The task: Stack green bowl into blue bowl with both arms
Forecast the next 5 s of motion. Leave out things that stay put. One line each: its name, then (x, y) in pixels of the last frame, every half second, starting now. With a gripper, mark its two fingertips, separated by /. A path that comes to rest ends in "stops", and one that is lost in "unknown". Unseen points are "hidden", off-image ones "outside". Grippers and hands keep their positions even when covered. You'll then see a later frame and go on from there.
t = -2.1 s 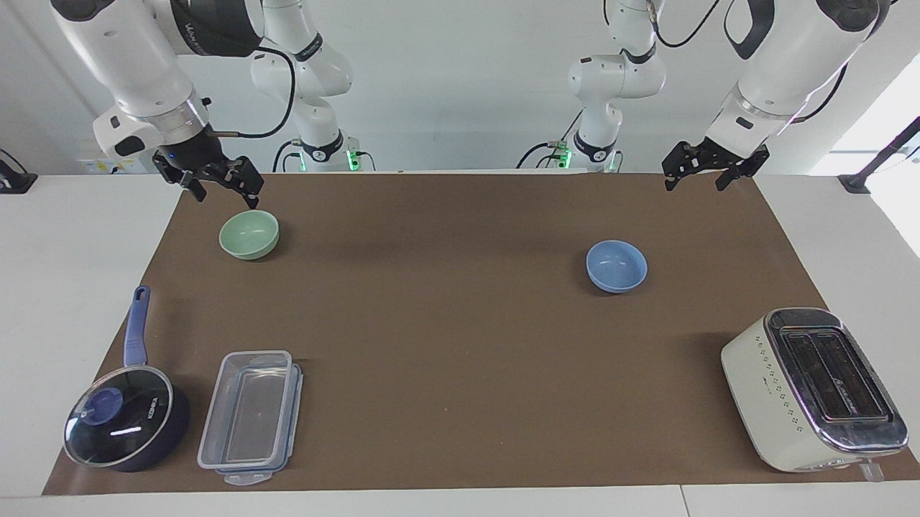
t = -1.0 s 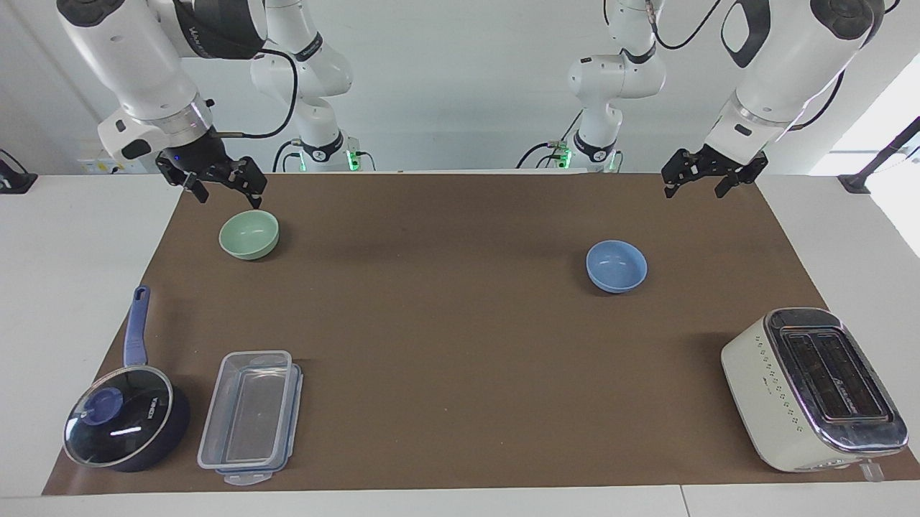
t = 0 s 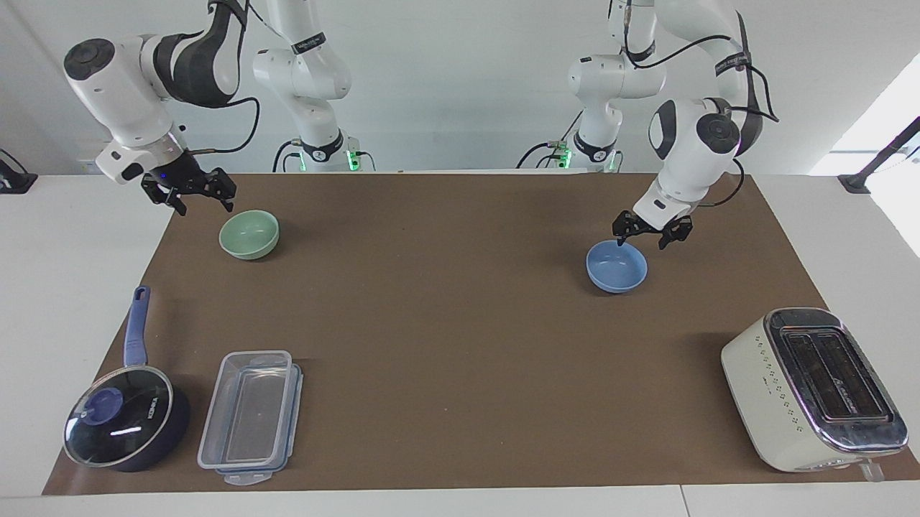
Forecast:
green bowl: (249, 234) (249, 234) (249, 234) (249, 234) (247, 232) (241, 222) (256, 219) (335, 229) (409, 239) (447, 242) (460, 237)
blue bowl: (617, 266) (617, 266) (612, 266) (595, 262) (527, 255) (465, 245) stops
robot's left gripper: (623, 244)/(661, 247) (613, 254)/(648, 257) (627, 261)/(634, 262) (636, 264)/(639, 264) (542, 248)/(544, 247) (485, 243)/(486, 243) (479, 249)/(485, 248) (484, 240)/(515, 232) (576, 238)/(612, 234) (654, 213)/(699, 214) (664, 193)/(712, 194)
robot's right gripper: (185, 212)/(228, 209) (188, 219)/(228, 214) (194, 231)/(232, 226) (204, 235)/(237, 231) (219, 236)/(229, 234) (210, 225)/(212, 225) (223, 221)/(225, 221) (303, 228)/(305, 228) (389, 238)/(391, 238) (431, 240)/(433, 240) (432, 238)/(434, 238)

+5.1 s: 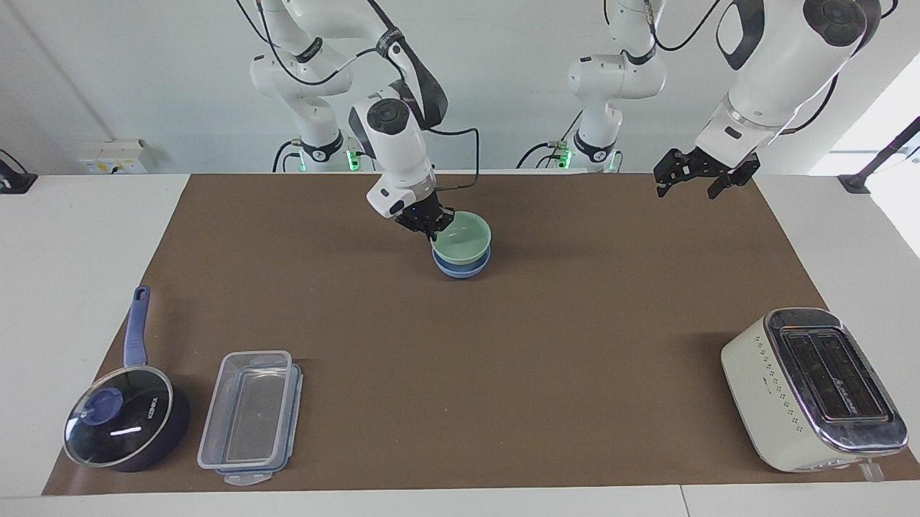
robot's right gripper: (431, 239)/(433, 239) (429, 244)/(430, 244) (434, 244)/(435, 244) (432, 244)/(436, 243) (402, 239)/(437, 238) (323, 226)/(366, 225) (300, 225)/(345, 224) (274, 228)/(321, 228) (212, 217)/(260, 222) (200, 208)/(247, 215) (201, 198)/(249, 205)

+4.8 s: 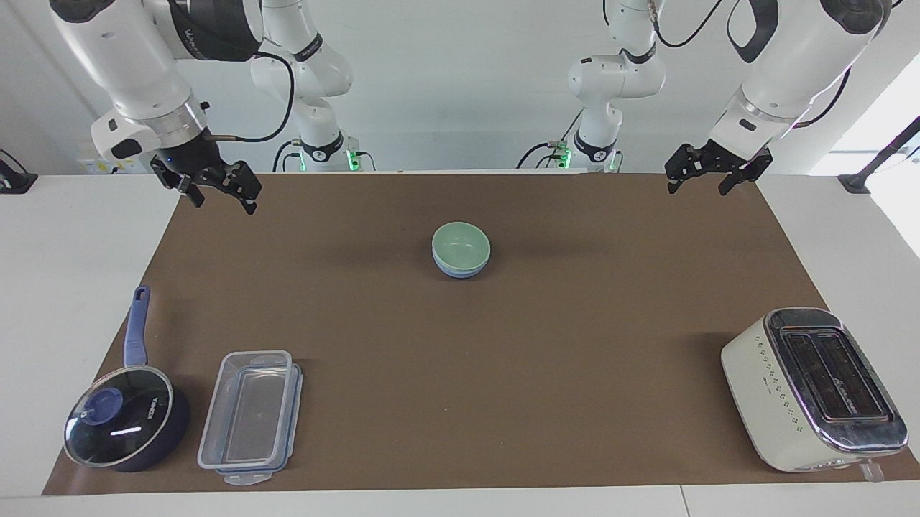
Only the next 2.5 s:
robot's right gripper: (201, 203)/(249, 210) (198, 193)/(246, 200) (199, 186)/(247, 193) (204, 182)/(254, 189) (202, 182)/(252, 187) (197, 182)/(248, 187)

